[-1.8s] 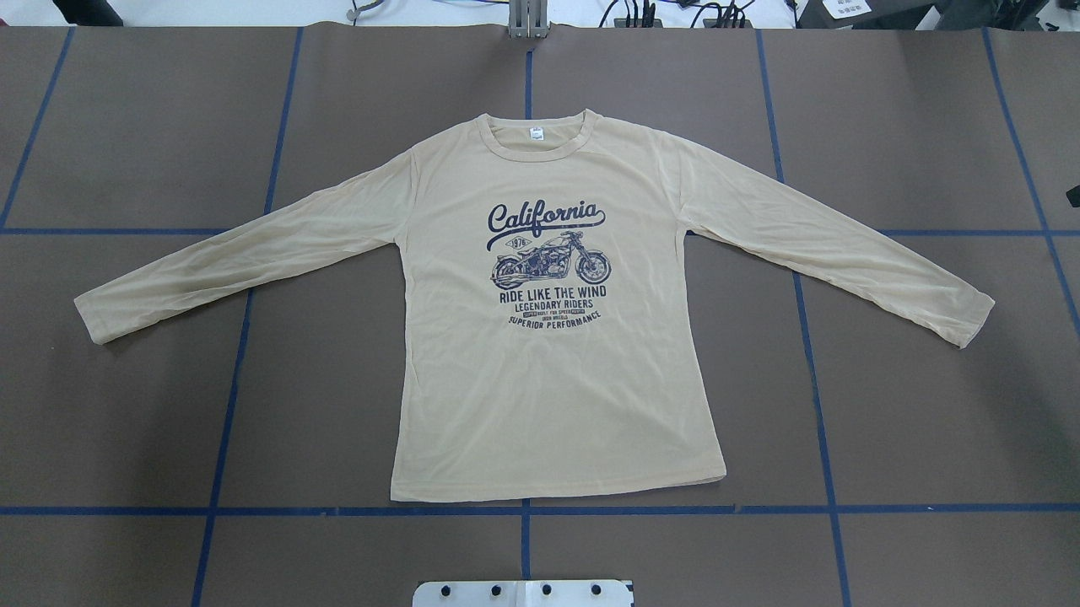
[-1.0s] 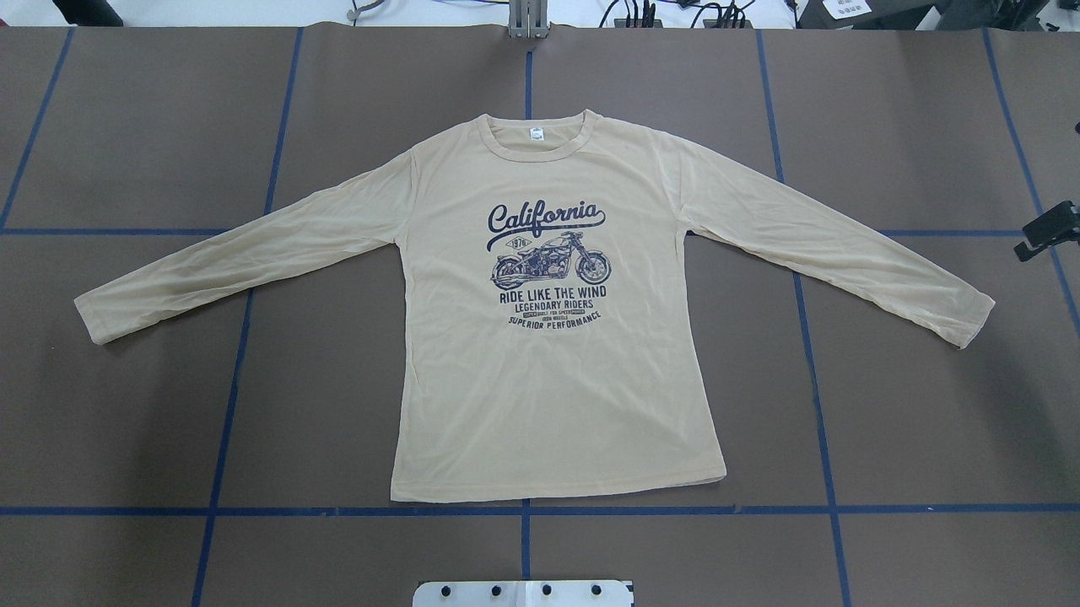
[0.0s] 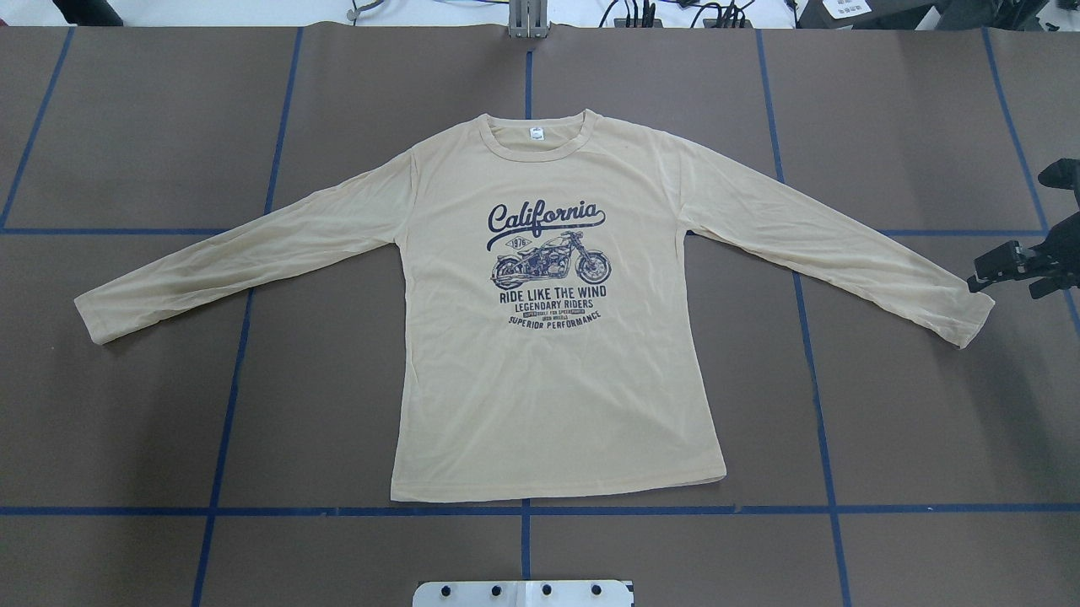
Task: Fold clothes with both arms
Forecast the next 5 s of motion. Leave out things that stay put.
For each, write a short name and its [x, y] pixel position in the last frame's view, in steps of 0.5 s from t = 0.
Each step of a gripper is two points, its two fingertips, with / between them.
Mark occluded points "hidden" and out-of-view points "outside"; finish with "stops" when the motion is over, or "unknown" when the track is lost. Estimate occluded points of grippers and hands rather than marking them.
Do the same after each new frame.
robot's right gripper: [973, 287]/[1031, 292] [966, 290]/[1024, 296] [969, 295]/[1022, 301] [971, 297]/[1008, 302] [969, 296]/[1006, 300] [978, 299]/[992, 301] [975, 296]/[975, 296] [973, 298]/[990, 300] [969, 300]/[1011, 306] stops

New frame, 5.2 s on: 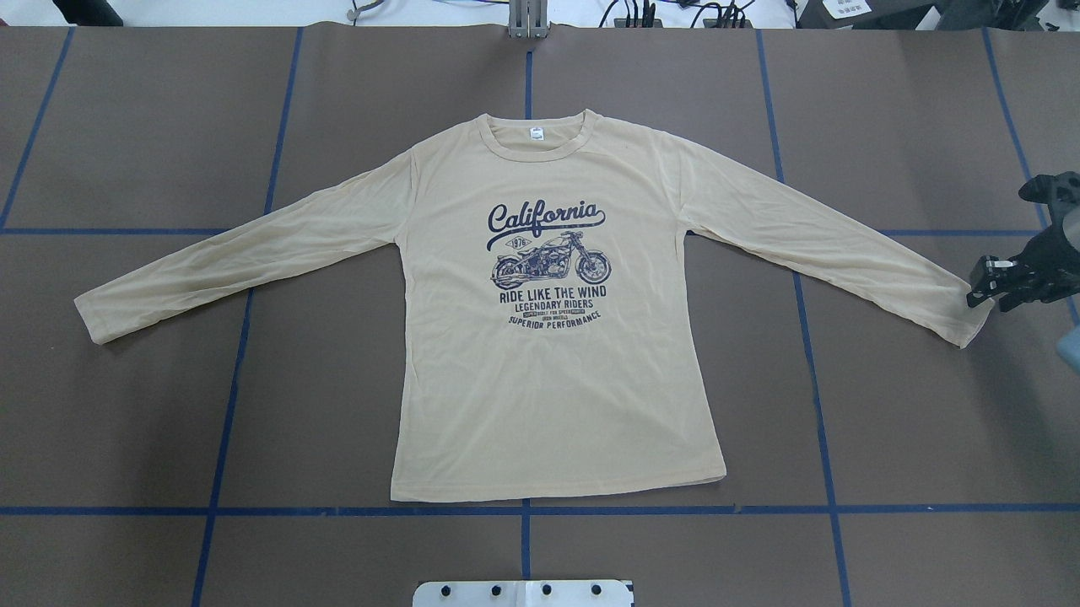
cream long-sleeve shirt: [540, 300] [539, 300] [534, 300] [519, 301] [506, 303] stops
robot's left gripper: outside outside outside outside outside outside outside/[30, 261] [18, 275]/[65, 291] [50, 289]/[80, 297] [60, 292]/[85, 298] [72, 301]/[96, 307]
robot's right gripper: [969, 301]/[1002, 306] [980, 301]/[982, 301] [902, 246]/[903, 247] [661, 200]/[663, 201] [493, 150]/[494, 151] [398, 144]/[420, 155] [355, 120]/[415, 160] [475, 156]/[531, 195] [575, 161]/[633, 197] [596, 162]/[653, 197] [603, 164]/[660, 199]

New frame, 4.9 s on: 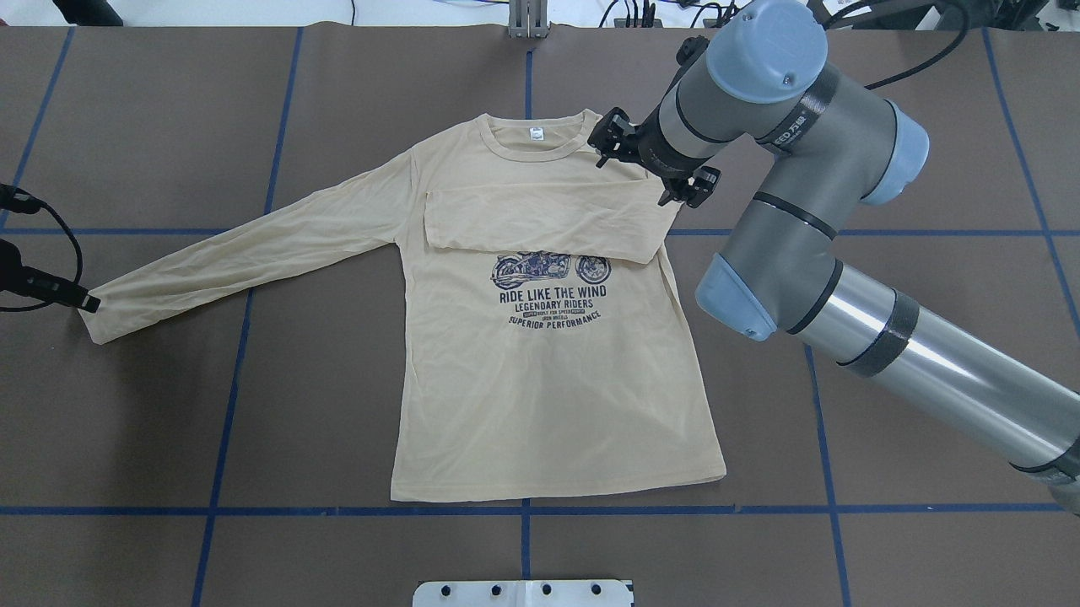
cream long-sleeve shirt: [505, 303] [505, 303] [508, 303] [526, 303] [538, 305] [548, 309] stops
robot's left gripper: [72, 300]/[96, 307] [83, 305]/[90, 307] [126, 293]/[126, 293] [283, 220]/[283, 220] [495, 169]/[495, 168] [633, 116]/[633, 115] [654, 113]/[666, 106] [577, 147]/[630, 103] [461, 202]/[509, 168] [360, 236]/[407, 216] [338, 232]/[385, 211]
robot's right gripper: [603, 164]/[660, 198] [606, 165]/[662, 199] [656, 154]/[711, 189] [801, 158]/[861, 181] [928, 185]/[993, 194] [978, 209]/[1045, 213] [980, 215]/[1046, 219] [922, 229]/[979, 245] [800, 297]/[851, 330] [726, 410]/[774, 455] [709, 473]/[757, 519]

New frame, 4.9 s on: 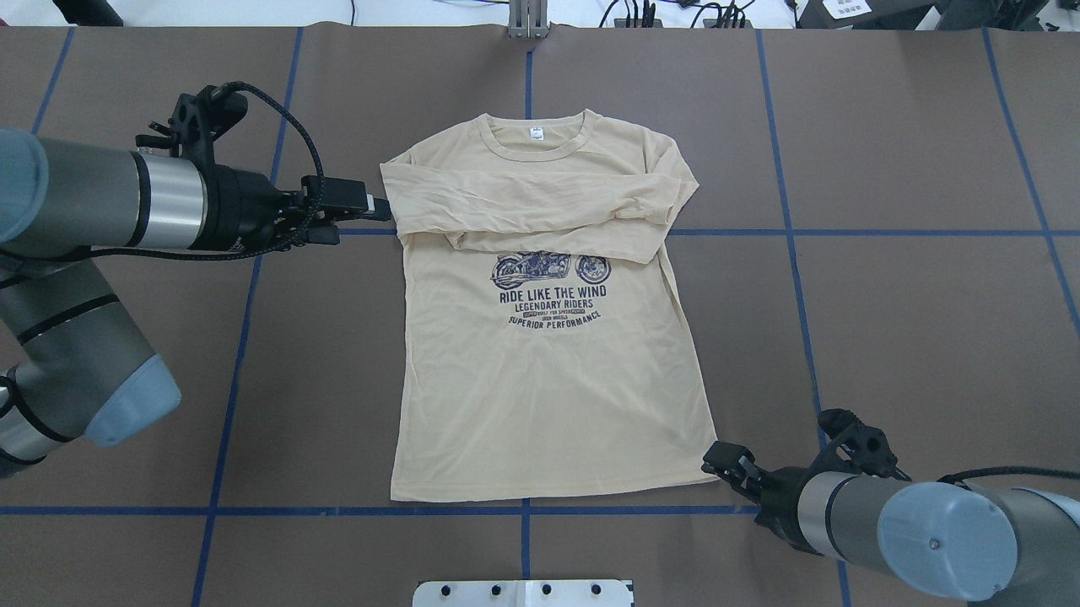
robot's left gripper: [339, 233]/[386, 211] [337, 229]/[384, 208] [336, 229]/[385, 208] [336, 230]/[385, 208] [337, 231]/[386, 209] [357, 318]/[415, 296] [362, 476]/[416, 453] [369, 532]/[415, 510] [373, 504]/[415, 482] [383, 499]/[422, 477] [390, 499]/[424, 479]
robot's right gripper: [709, 471]/[757, 517] [706, 472]/[750, 515] [700, 456]/[740, 495] [699, 450]/[731, 481] [718, 462]/[720, 465] [724, 468]/[725, 469] [731, 476]/[732, 477] stops

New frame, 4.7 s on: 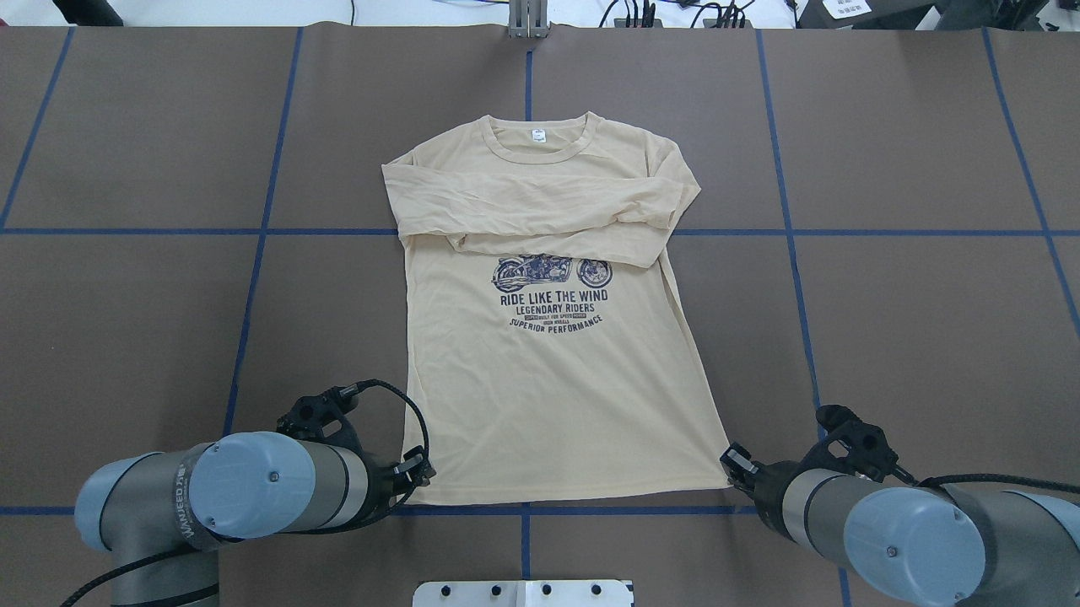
cream long-sleeve shirt: [550, 312] [550, 312] [550, 312] [550, 312] [551, 321] [557, 341] [563, 358] [560, 299] [560, 264] [562, 255] [560, 252]
robot's left gripper: [385, 499]/[423, 477] [391, 501]/[424, 481] [391, 502]/[420, 485] [401, 496]/[410, 492] [405, 510]/[405, 509] [409, 516]/[410, 516] [412, 512]/[413, 512] [415, 361]/[416, 361] [382, 228]/[382, 228] [395, 184]/[395, 184] [411, 169]/[411, 169]
robot's right gripper: [736, 476]/[737, 477] [736, 476]/[737, 477] [736, 476]/[737, 476] [736, 475]/[737, 475] [735, 478]/[736, 479] [742, 531]/[743, 531] [744, 529]/[745, 530] [750, 391]/[751, 392] [758, 261]/[760, 262] [742, 209]/[743, 210] [714, 194]/[715, 195]

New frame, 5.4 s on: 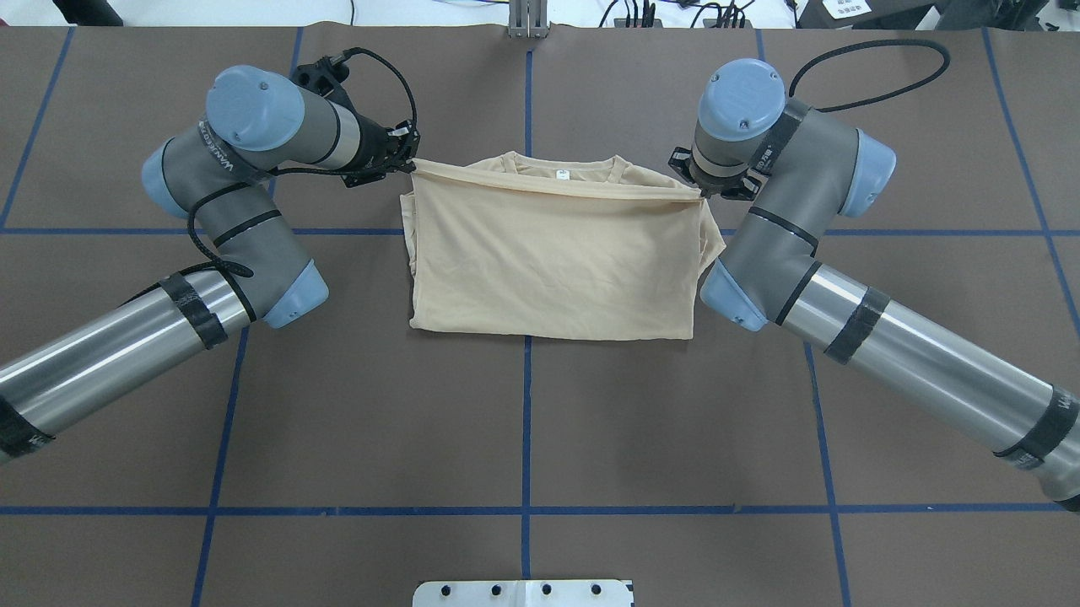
cream long-sleeve shirt: [559, 250] [559, 250] [559, 250] [559, 250] [559, 250] [567, 265] [585, 298] [603, 330] [618, 361] stops
robot's left gripper: [410, 168]/[411, 168] [412, 175]/[414, 174] [400, 164]/[412, 156] [377, 142]/[388, 133] [371, 141]/[383, 132] [370, 142]/[381, 134] [370, 143]/[382, 135] [397, 145]/[409, 136] [448, 187]/[462, 174] [449, 254]/[467, 239] [433, 326]/[458, 309]
robot's right gripper: [707, 192]/[708, 193] [690, 182]/[706, 189] [682, 140]/[722, 160] [695, 197]/[735, 227] [675, 274]/[712, 309] [669, 300]/[701, 331] [682, 315]/[685, 318] [694, 396]/[695, 397] [691, 542]/[696, 545] [680, 542]/[717, 573] [690, 343]/[753, 393]

